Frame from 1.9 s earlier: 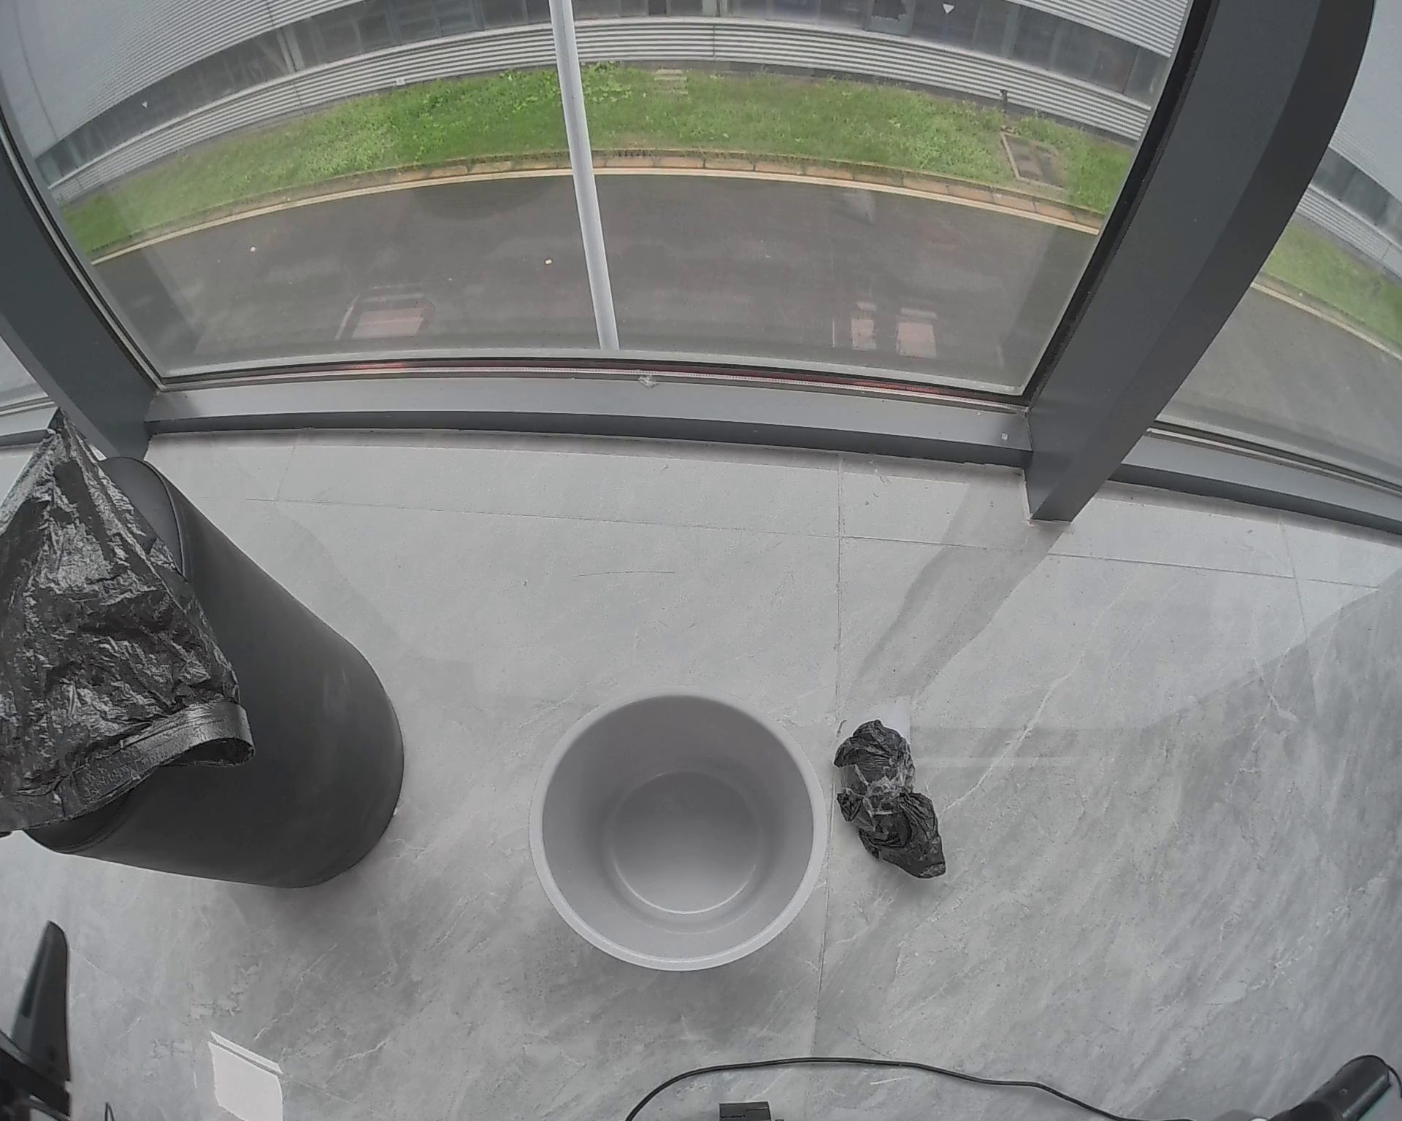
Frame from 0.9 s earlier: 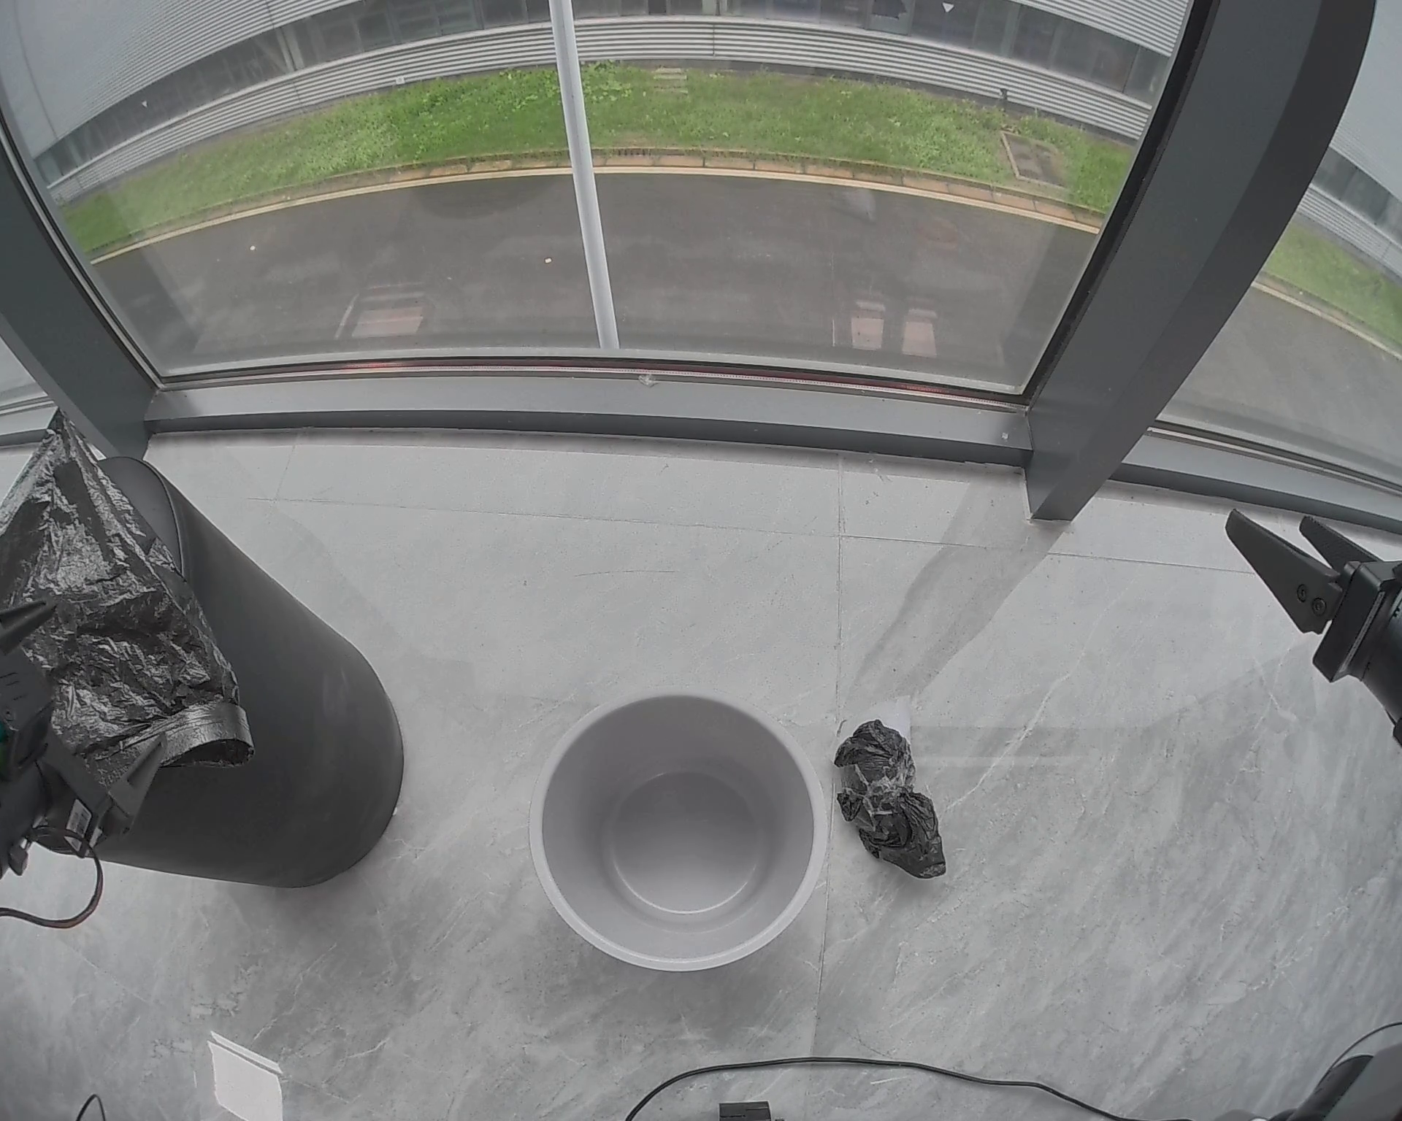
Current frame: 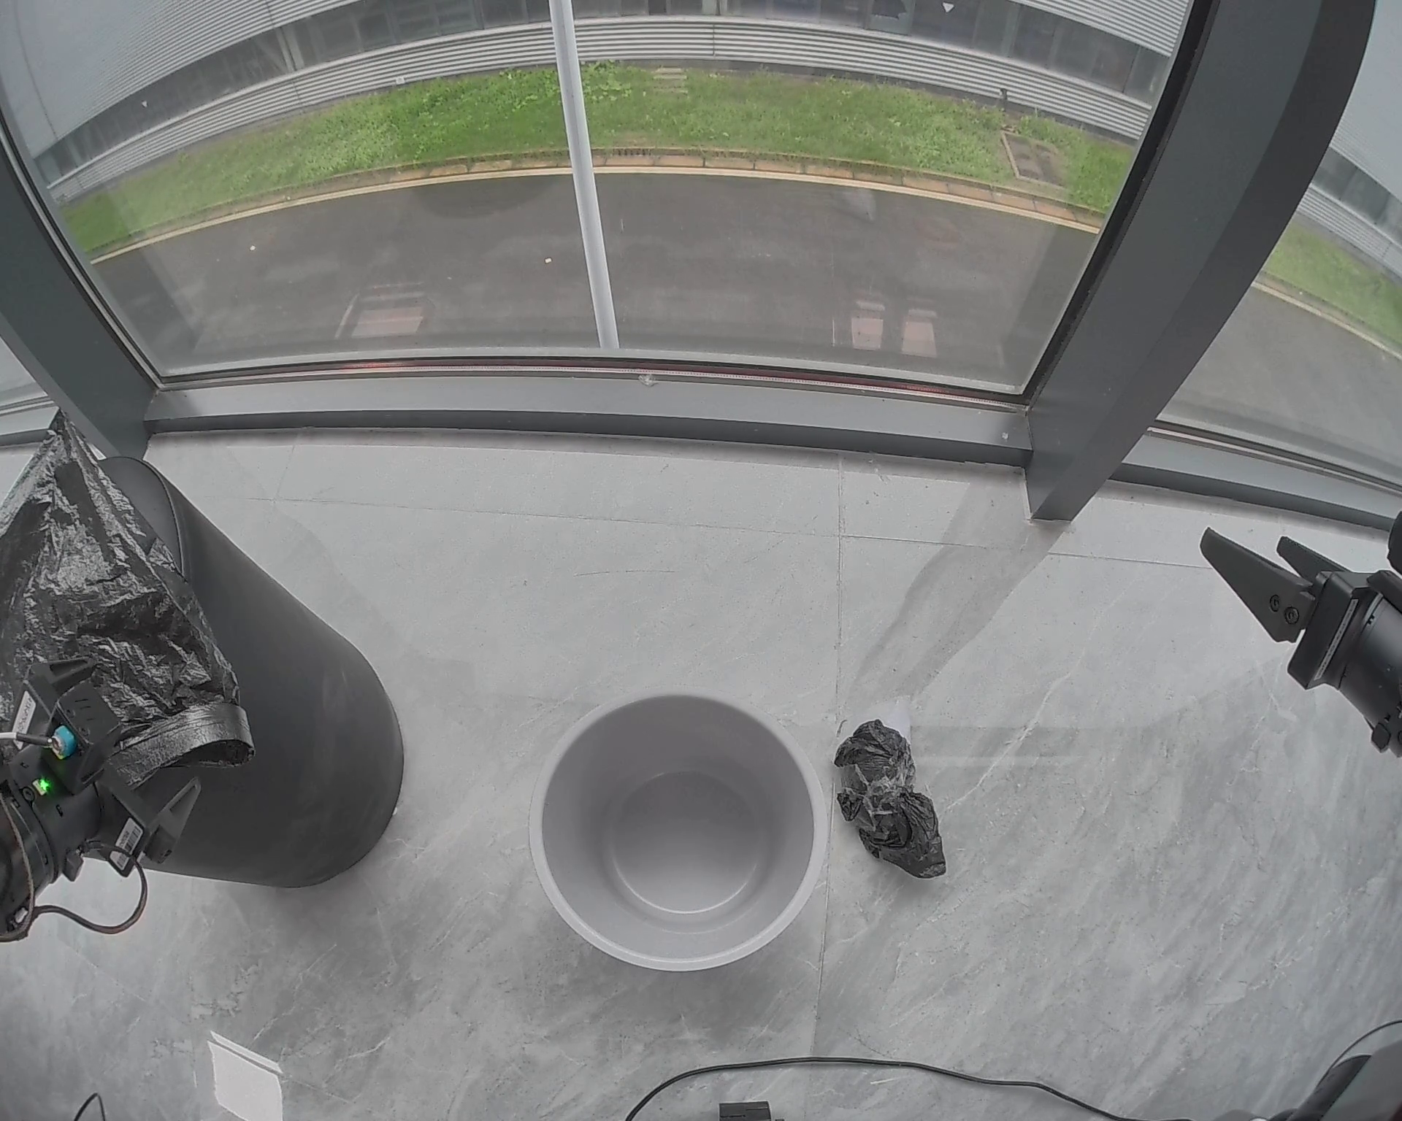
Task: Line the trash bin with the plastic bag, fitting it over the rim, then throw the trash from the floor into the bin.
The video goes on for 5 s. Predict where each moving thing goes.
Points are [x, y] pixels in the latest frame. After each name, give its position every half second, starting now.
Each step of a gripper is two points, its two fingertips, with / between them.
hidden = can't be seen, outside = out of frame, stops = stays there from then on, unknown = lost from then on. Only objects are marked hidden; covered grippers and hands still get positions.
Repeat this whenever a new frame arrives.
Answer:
black plastic bin bag: [101, 652] [103, 648] [105, 638] [103, 612] [104, 581] [118, 530] [193, 493] [360, 479] [526, 464] [521, 454] [510, 462]
robot's left gripper: [103, 677]/[198, 787] [127, 669]/[220, 772] [132, 633]/[225, 729] [158, 660]/[202, 703] [178, 631]/[184, 631] [80, 510]/[85, 506] [330, 460]/[334, 456] [517, 436]/[523, 429] [514, 297]/[519, 288] [524, 276]/[528, 266] [520, 295]/[525, 284]
robot's right gripper: [1212, 538]/[1283, 546] [1207, 541]/[1279, 549] [1207, 541]/[1279, 549] [1206, 542]/[1278, 550] [1202, 557]/[1275, 562] [1198, 525]/[1273, 544] [983, 519]/[1104, 537] [737, 629]/[908, 586] [758, 661]/[916, 614] [637, 743]/[801, 675] [589, 756]/[739, 688]

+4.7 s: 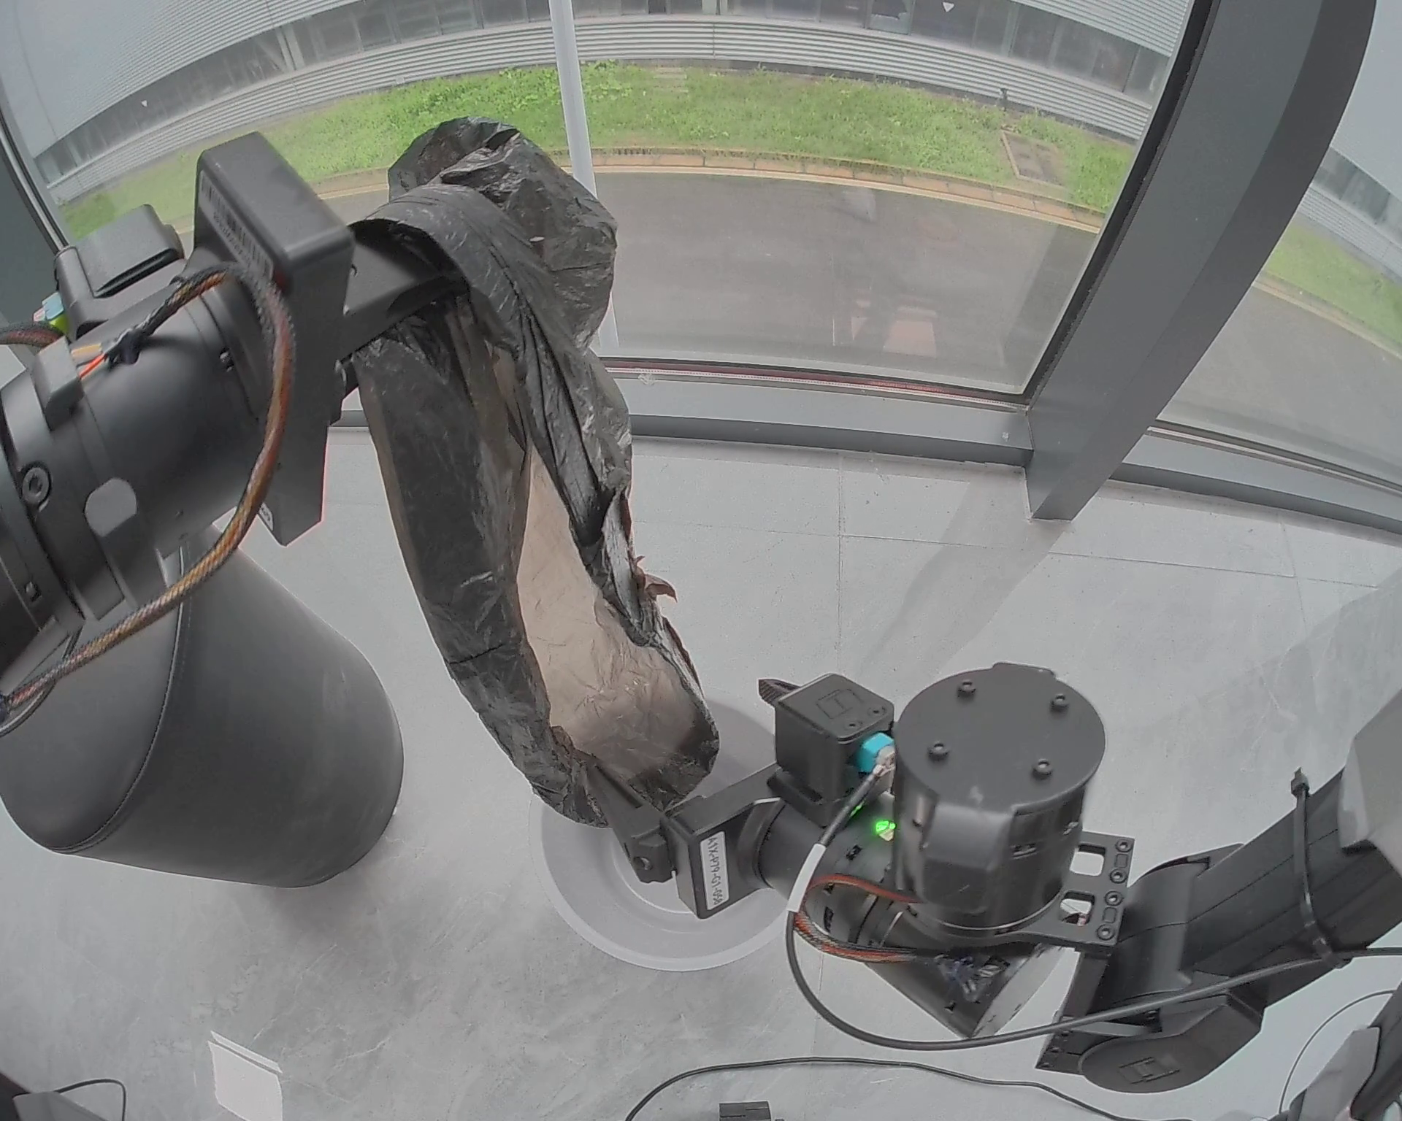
black plastic bin bag: [532, 464] [495, 460] [483, 448] [486, 445] [532, 583] [610, 751] [656, 815] [629, 839] [589, 870] [631, 841] [646, 806]
robot's left gripper: [521, 273]/[525, 262] [518, 301]/[522, 289] [513, 297]/[517, 285] [513, 297]/[517, 284] [502, 369]/[506, 359] [446, 518]/[449, 511] [495, 629]/[498, 623] [474, 620]/[476, 614] [453, 663]/[455, 657] [496, 651]/[498, 645] [525, 624]/[527, 618]
robot's right gripper: [597, 764]/[759, 693] [576, 749]/[721, 683] [550, 777]/[681, 707] [605, 751]/[621, 743] [688, 862]/[692, 858] [761, 1002]/[765, 998] [783, 1063]/[785, 1059] [750, 1101]/[752, 1097] outside [739, 1061]/[742, 1057] [735, 981]/[738, 978]

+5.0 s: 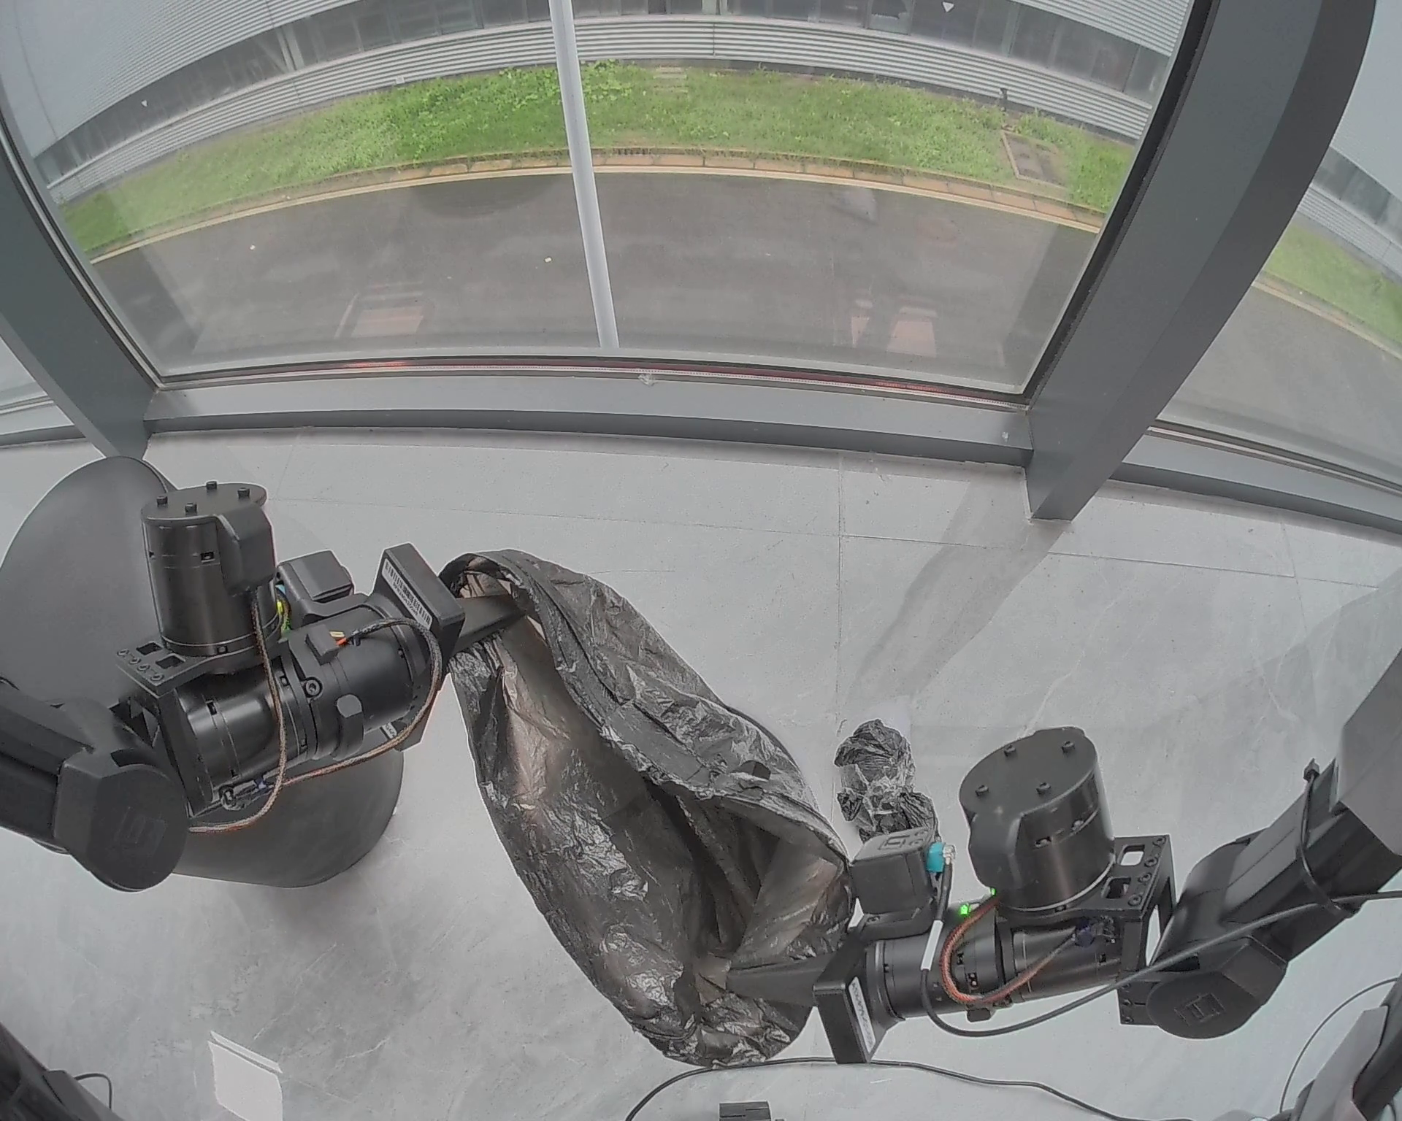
black plastic bin bag: [646, 806] [624, 768] [623, 759] [625, 749] [636, 760] [654, 796] [666, 819] [672, 830] [680, 835] stops
robot's left gripper: [525, 624]/[527, 618] [532, 619]/[534, 614] [541, 627]/[544, 623] [553, 620]/[556, 615] [560, 634]/[562, 630] [555, 692]/[557, 688] [551, 761]/[554, 757] [535, 805]/[539, 802] [535, 832]/[539, 830] [535, 847]/[539, 844] [521, 839]/[525, 836]
robot's right gripper: [735, 981]/[738, 978] [674, 892]/[677, 889] [660, 872]/[663, 869] [659, 828]/[662, 826] [680, 846]/[683, 844] [731, 909]/[734, 907] [755, 928]/[758, 926] [771, 891]/[774, 889] [805, 870]/[808, 868] [844, 857]/[847, 855] [867, 838]/[870, 837]

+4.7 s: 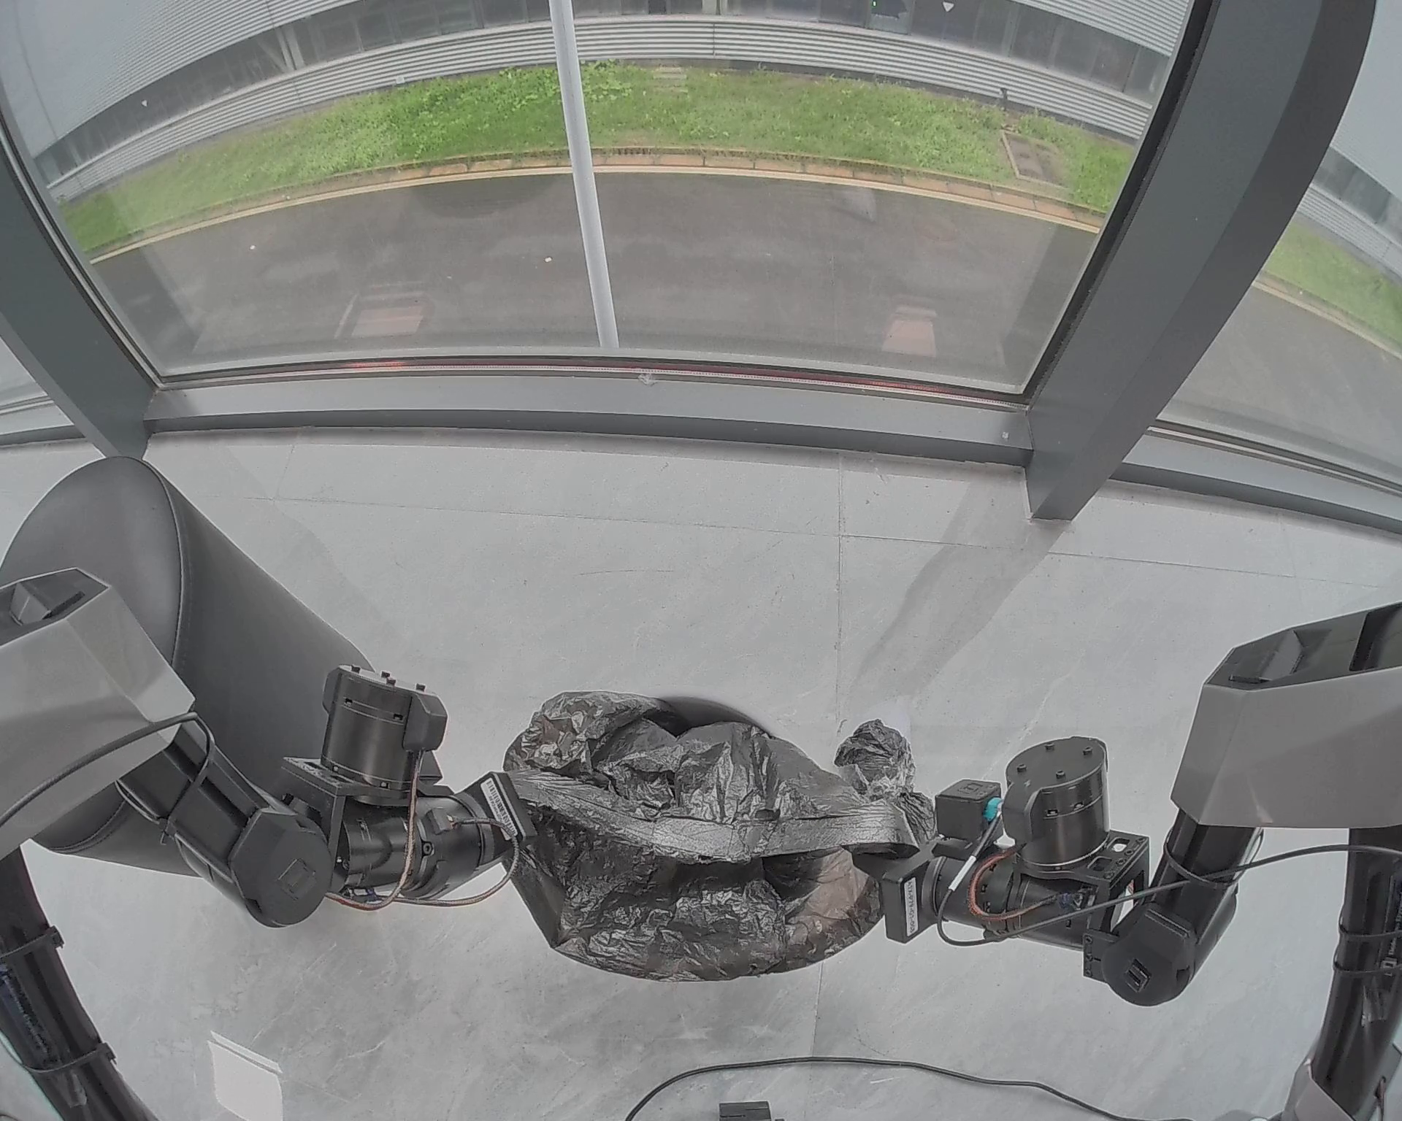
black plastic bin bag: [690, 839] [681, 836] [675, 833] [673, 832] [671, 830] [670, 830] stops
robot's left gripper: [533, 843]/[538, 841] [518, 842]/[523, 839] [523, 835]/[526, 833] [522, 831]/[526, 828] [524, 830]/[528, 827] [525, 827]/[529, 824] [525, 827]/[529, 824] [529, 827]/[533, 824] [530, 828]/[534, 826] [529, 828]/[533, 826] [530, 815]/[535, 813]
robot's right gripper: [856, 856]/[860, 854] [868, 842]/[871, 841] [822, 856]/[909, 812] [779, 868]/[876, 802] [638, 826]/[745, 745] [604, 872]/[702, 791] [605, 869]/[700, 794] [602, 853]/[697, 781] [648, 815]/[653, 812] [653, 784]/[658, 781] [695, 715]/[701, 712]

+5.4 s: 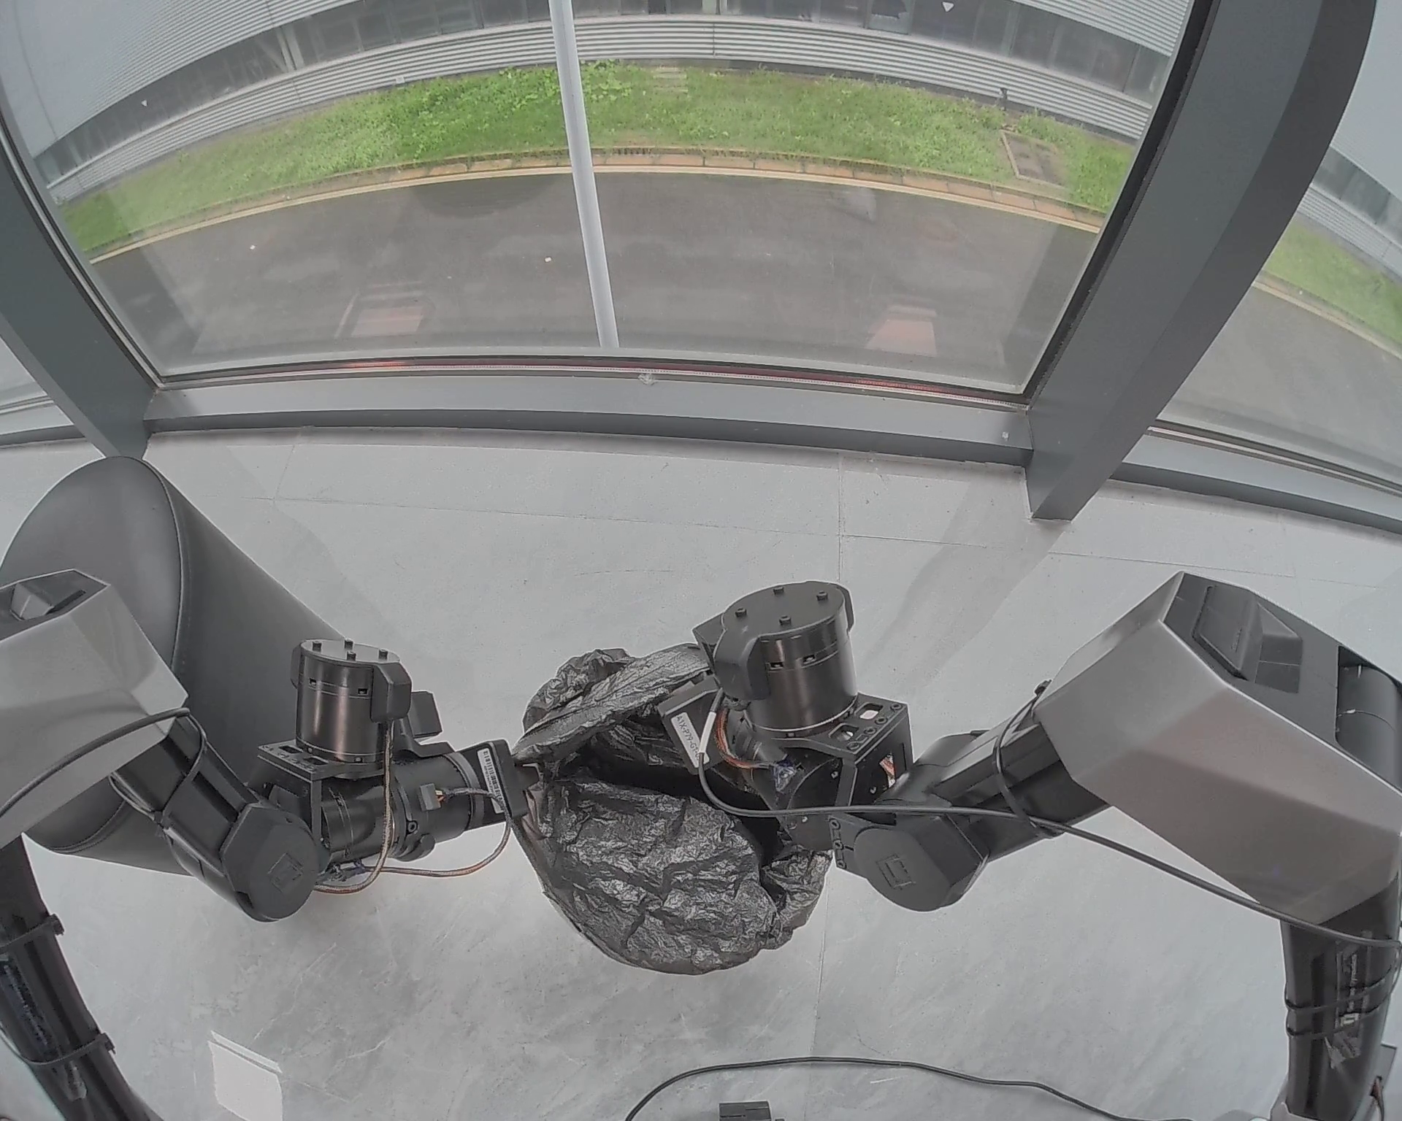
black plastic bin bag: [673, 806] [673, 801] [673, 799] [670, 788] [655, 788] stops
grey round trash bin: [677, 825] [677, 821] [677, 819] [673, 810] [662, 808] stops
robot's left gripper: [534, 785]/[538, 784] [515, 795]/[519, 793] [520, 791]/[524, 790] [517, 789]/[521, 788] [496, 773]/[500, 771] [496, 802]/[500, 801] [493, 786]/[497, 784] [459, 794]/[532, 767] [430, 730]/[518, 714] [448, 770]/[537, 761] [444, 757]/[533, 743]
robot's right gripper: [708, 658]/[714, 655] [707, 648]/[712, 645] [721, 646]/[726, 643] [723, 631]/[728, 628] [716, 641]/[721, 639] [709, 656]/[714, 654] [713, 650]/[718, 647] [712, 645]/[717, 643] stops

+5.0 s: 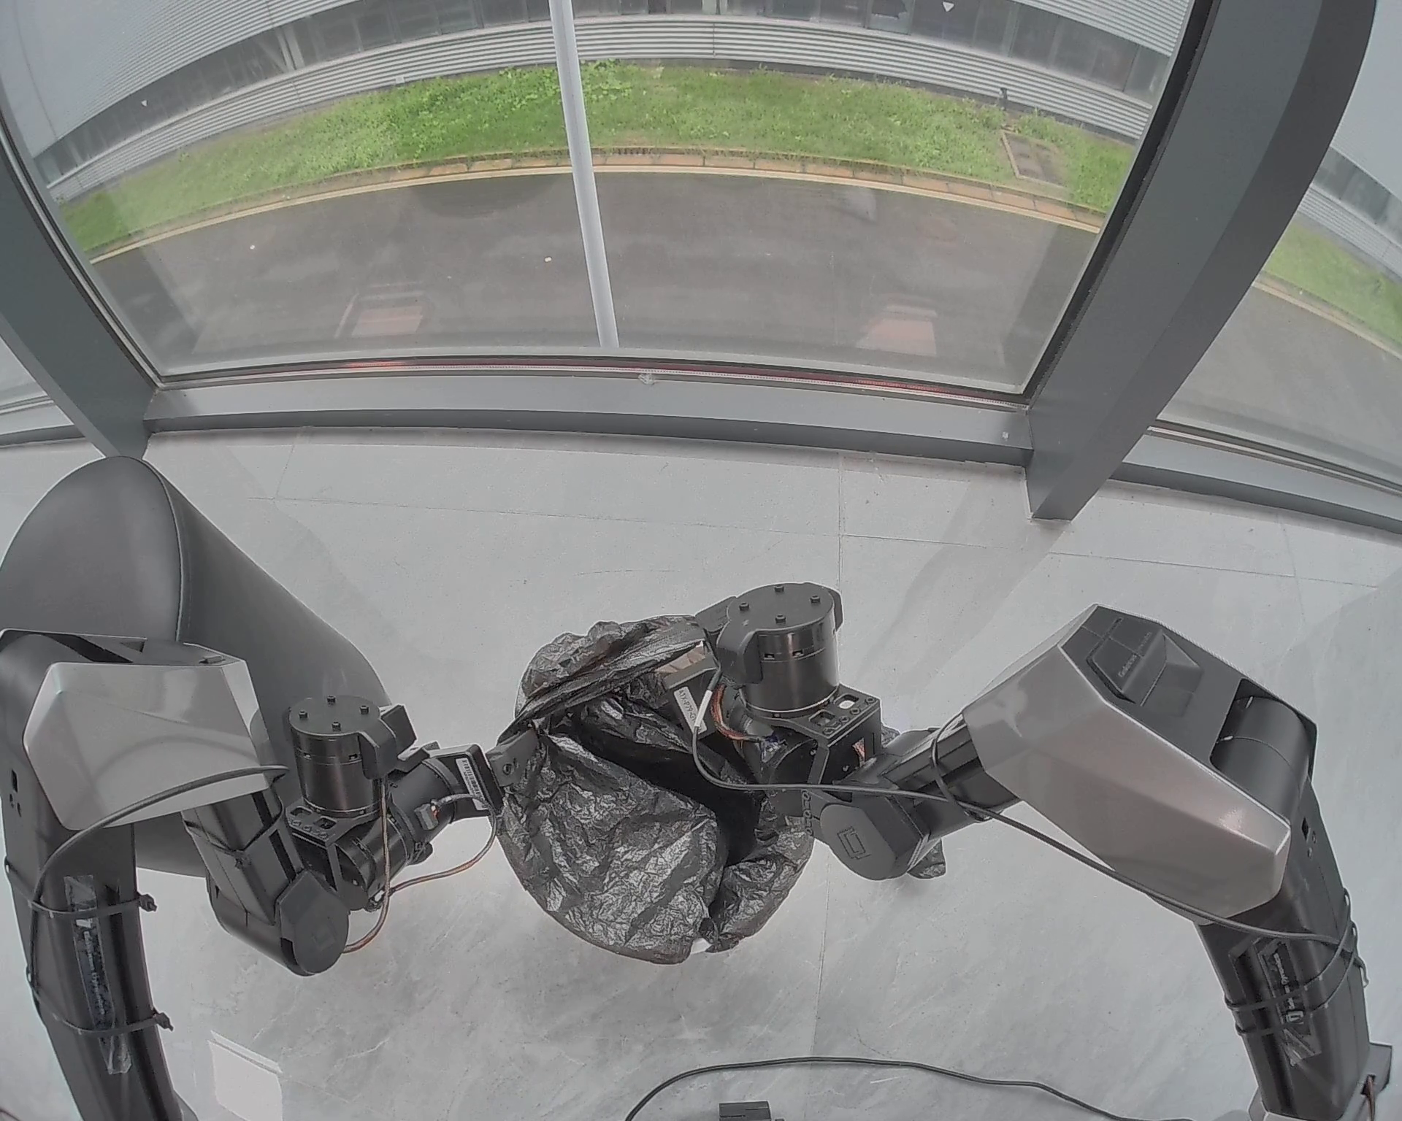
robot's left gripper: [444, 757]/[533, 743] [435, 732]/[522, 711] [436, 736]/[524, 716] [437, 737]/[524, 717] [437, 740]/[523, 718] [437, 749]/[523, 728] [433, 757]/[516, 734] [429, 751]/[511, 725] [434, 748]/[516, 718] [419, 757]/[501, 727] [411, 790]/[501, 773]
robot's right gripper: [710, 635]/[715, 633] [710, 636]/[715, 633] [694, 641]/[729, 624] [679, 642]/[783, 595] [690, 624]/[793, 582] [713, 627]/[812, 589] [715, 637]/[813, 598] [712, 639]/[812, 598] [662, 664]/[770, 614] [653, 710]/[767, 658] [736, 679]/[860, 646]

